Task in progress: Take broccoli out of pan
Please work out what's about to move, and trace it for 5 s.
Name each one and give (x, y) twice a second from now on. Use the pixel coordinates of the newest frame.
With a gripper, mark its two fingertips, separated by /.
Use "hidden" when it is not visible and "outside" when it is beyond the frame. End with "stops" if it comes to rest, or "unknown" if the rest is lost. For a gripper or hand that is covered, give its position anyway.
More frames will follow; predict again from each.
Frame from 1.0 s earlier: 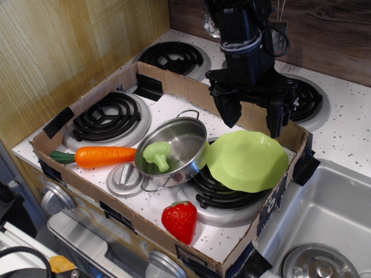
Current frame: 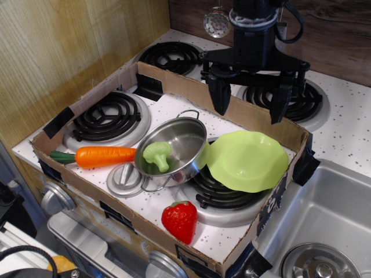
green toy broccoli: (158, 155) (158, 155) (158, 155) (158, 155) (158, 155) (158, 155) (158, 155) (160, 152) (158, 152) (143, 122) (122, 95)
steel pan: (172, 152) (172, 152) (172, 152) (172, 152) (172, 152) (172, 152) (172, 152) (171, 152) (168, 152) (165, 151) (164, 151)
black robot gripper: (221, 114)/(275, 123) (191, 117)/(243, 112) (155, 125)/(198, 110) (151, 141)/(187, 122) (148, 153)/(177, 130) (153, 161)/(180, 136) (158, 173)/(183, 147) (155, 168)/(177, 147) (150, 166)/(169, 150) (133, 136)/(156, 121) (110, 109)/(138, 97)

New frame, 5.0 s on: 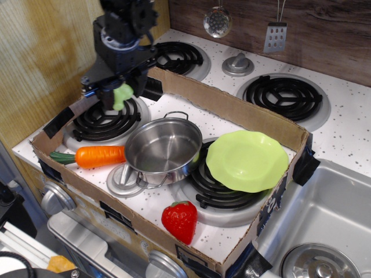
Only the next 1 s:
black robot gripper: (110, 109)/(138, 97) (106, 106)/(136, 94) (114, 108)/(146, 95)

